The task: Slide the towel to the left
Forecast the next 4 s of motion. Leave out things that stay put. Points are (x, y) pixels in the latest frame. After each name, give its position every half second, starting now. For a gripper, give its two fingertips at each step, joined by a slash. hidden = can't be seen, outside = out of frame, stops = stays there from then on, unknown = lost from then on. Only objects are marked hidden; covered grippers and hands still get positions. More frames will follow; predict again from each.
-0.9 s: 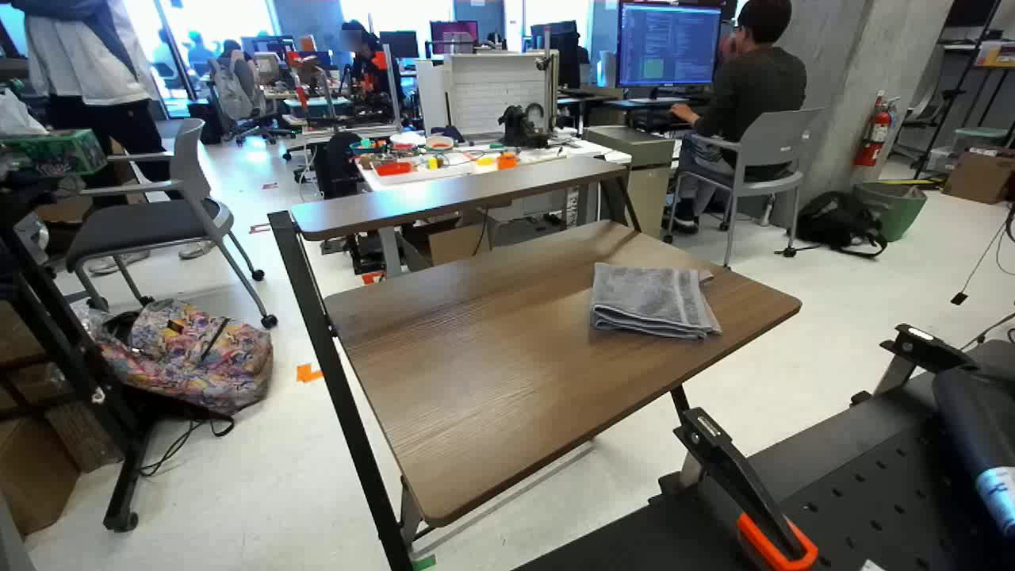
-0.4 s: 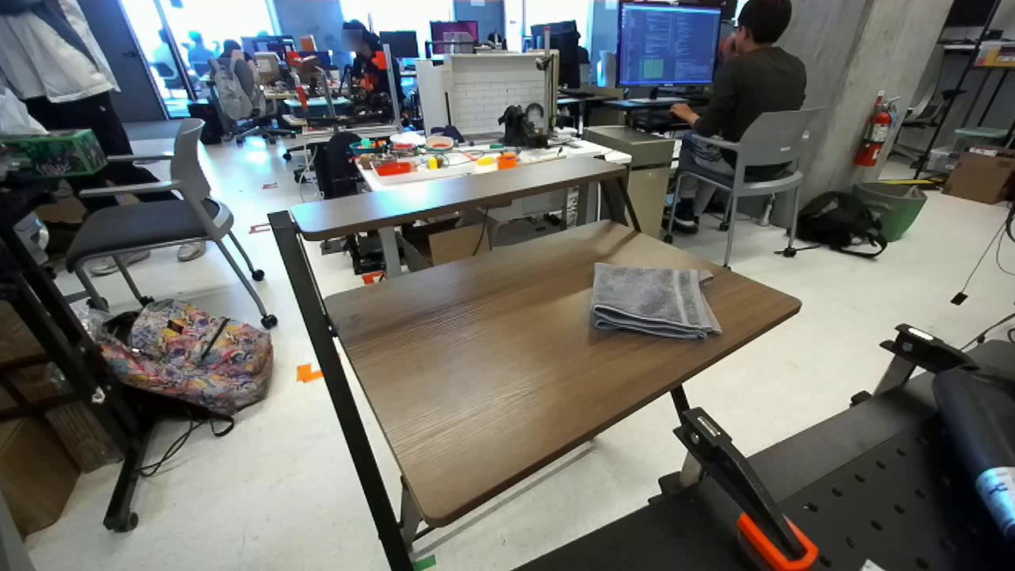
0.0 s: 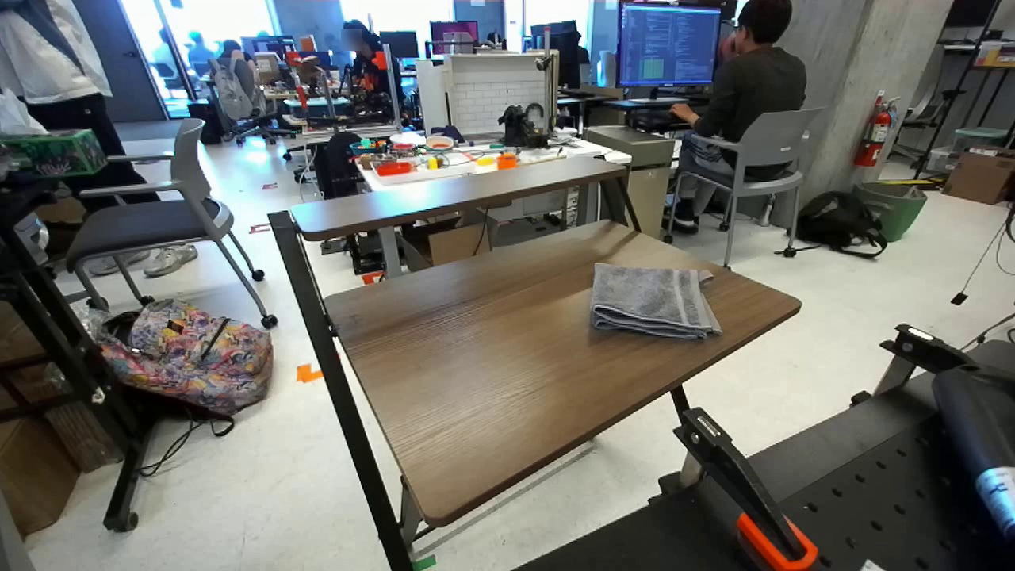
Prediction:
folded gray towel: (652, 301) (652, 301) (652, 301) (652, 301) (652, 301) (648, 302) (630, 308) (590, 316) (541, 327)
gripper: outside (740, 77)/(656, 88) (711, 173)/(648, 190) (679, 231)/(626, 245) (660, 268)/(611, 279) (663, 292)/(616, 305) (641, 299)/(595, 314) (598, 309)/(551, 327) (552, 324)/(501, 344)

